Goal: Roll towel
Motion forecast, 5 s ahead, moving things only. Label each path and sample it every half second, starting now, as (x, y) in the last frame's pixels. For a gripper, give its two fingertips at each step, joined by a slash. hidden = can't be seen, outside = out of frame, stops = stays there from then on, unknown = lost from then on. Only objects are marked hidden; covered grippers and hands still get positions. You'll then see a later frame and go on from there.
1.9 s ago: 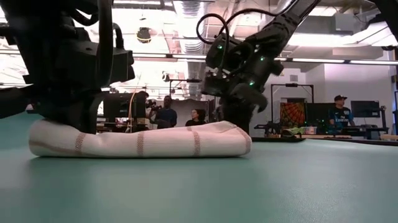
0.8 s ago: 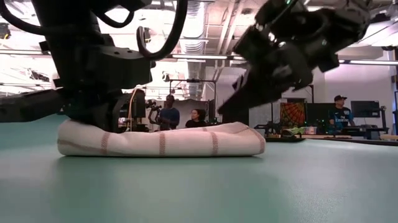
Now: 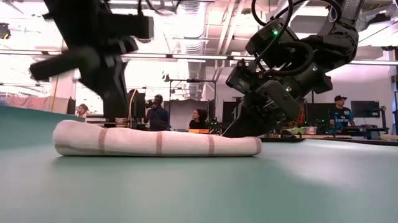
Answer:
white striped towel: (155, 142) (155, 142) (155, 142) (155, 142) (157, 141) (158, 141) (157, 142) (156, 143) (152, 140) (147, 135) (143, 131)
left gripper: (123, 121)/(112, 120) (105, 122)/(98, 124) (97, 126)/(91, 127) (94, 129)/(89, 129) (90, 134)/(85, 134) (88, 136)/(83, 137) (87, 137)/(81, 137) (86, 137)/(80, 137) (78, 137)/(73, 138) (66, 138)/(61, 138) (54, 139)/(49, 139)
right gripper: (223, 139)/(222, 136) (223, 139)/(222, 136) (223, 139)/(222, 136) (223, 139)/(222, 136) (225, 139)/(224, 137) (232, 143)/(226, 137) (241, 149)/(228, 138) (250, 155)/(230, 138) (252, 147)/(232, 131) (251, 131)/(233, 118) (249, 114)/(235, 106)

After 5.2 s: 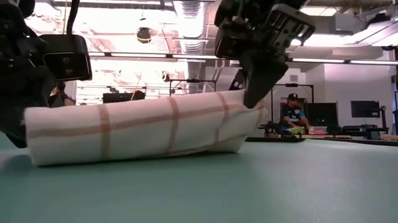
white striped towel: (141, 129) (142, 134) (140, 138) (134, 139) (136, 140) (138, 140) (127, 135) (127, 134) (125, 131) (121, 131) (116, 131)
left gripper: (50, 139)/(45, 139) (50, 140)/(45, 139) (56, 126)/(47, 127) (148, 113)/(142, 114) (154, 122)/(147, 122) (160, 130)/(153, 131) (152, 133)/(146, 133) (151, 133)/(145, 133) (150, 132)/(144, 132) (144, 105)/(138, 104) (129, 38)/(123, 37)
right gripper: (249, 107)/(235, 101) (238, 128)/(228, 120) (238, 132)/(226, 123) (238, 133)/(226, 123) (239, 133)/(226, 123) (239, 134)/(227, 123) (226, 114)/(216, 107) (215, 116)/(211, 111) (206, 133)/(204, 127) (204, 138)/(202, 132) (203, 139)/(201, 133)

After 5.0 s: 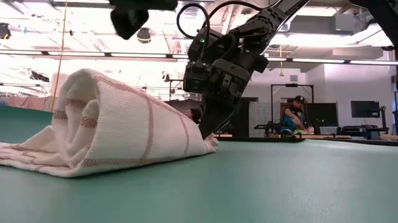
white striped towel: (116, 131) (114, 134) (111, 137) (109, 141) (108, 143) (103, 142) (101, 142) (101, 142) (101, 142) (100, 143) (97, 143)
left gripper: (129, 38)/(123, 37) (149, 90)/(144, 87) (153, 121)/(150, 116) (138, 130)/(133, 128) (132, 136)/(127, 134) (126, 136)/(121, 134) (124, 136)/(119, 134) (124, 136)/(119, 134) (124, 136)/(119, 134) (125, 122)/(120, 119) (126, 97)/(121, 93)
right gripper: (203, 139)/(201, 133) (203, 139)/(201, 133) (202, 139)/(200, 133) (202, 136)/(200, 129) (199, 122)/(197, 117) (189, 101)/(188, 97) (185, 91)/(184, 87) (185, 88)/(184, 85) (185, 85)/(185, 82) (183, 97)/(182, 93) (179, 118)/(177, 115)

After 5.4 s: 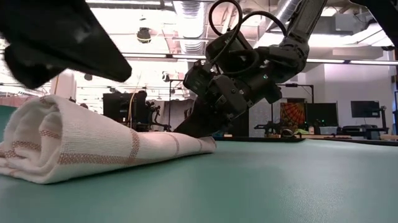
white striped towel: (95, 144) (98, 150) (101, 153) (103, 152) (109, 148) (114, 140) (124, 138) (128, 139) (129, 140) stops
left gripper: (127, 78)/(122, 72) (102, 131)/(97, 122) (71, 165)/(69, 147) (31, 172)/(36, 134) (1, 174)/(22, 113) (48, 113)/(49, 92) (87, 94)/(82, 88) (95, 105)/(91, 101) (97, 121)/(92, 117) (98, 137)/(93, 133) (96, 140)/(92, 136)
right gripper: (175, 135)/(173, 132) (178, 137)/(176, 133) (187, 137)/(179, 133) (204, 137)/(183, 130) (223, 136)/(190, 128) (228, 134)/(200, 128) (214, 125)/(204, 122) (227, 103)/(215, 102) (248, 77)/(229, 78) (269, 52)/(243, 54) (252, 103)/(229, 100)

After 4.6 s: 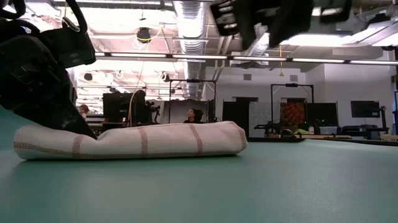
white striped towel: (131, 141) (129, 143) (130, 142) (153, 142) (190, 141) (194, 141) (197, 141) (198, 141) (199, 141) (197, 142) (194, 141)
left gripper: (98, 140)/(93, 136) (96, 140)/(92, 136) (95, 139)/(91, 136) (117, 138)/(111, 135) (151, 139)/(146, 136) (156, 139)/(150, 137) (159, 139)/(154, 137) stops
right gripper: (273, 46)/(246, 49) (247, 117)/(225, 112) (240, 108)/(222, 108) (223, 48)/(221, 45) (283, 31)/(276, 25) (322, 36)/(318, 25) (330, 52)/(326, 40) (293, 84)/(283, 78) (282, 125)/(261, 117) (278, 155)/(254, 139) (256, 152)/(256, 138)

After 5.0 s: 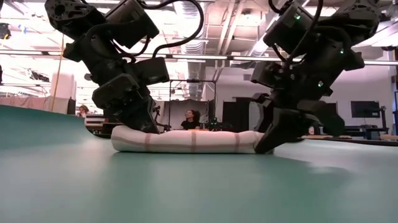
white striped towel: (194, 141) (207, 141) (212, 138) (215, 135) (218, 134) (222, 133) (226, 132) (228, 133) (230, 134) stops
left gripper: (160, 138)/(154, 136) (164, 134)/(159, 133) (163, 131)/(157, 130) (160, 127)/(154, 127) (163, 123)/(157, 123) (179, 117)/(174, 117) (196, 111)/(191, 111) (202, 115)/(198, 115) (202, 126)/(197, 125) (201, 138)/(197, 135) (201, 140)/(197, 138)
right gripper: (256, 152)/(256, 138) (274, 147)/(272, 134) (279, 138)/(279, 130) (277, 133)/(287, 131) (278, 132)/(289, 133) (279, 135)/(288, 133) (280, 137)/(287, 134) (280, 133)/(286, 130) (281, 125)/(286, 122) (282, 118)/(285, 115) (266, 83)/(269, 80)

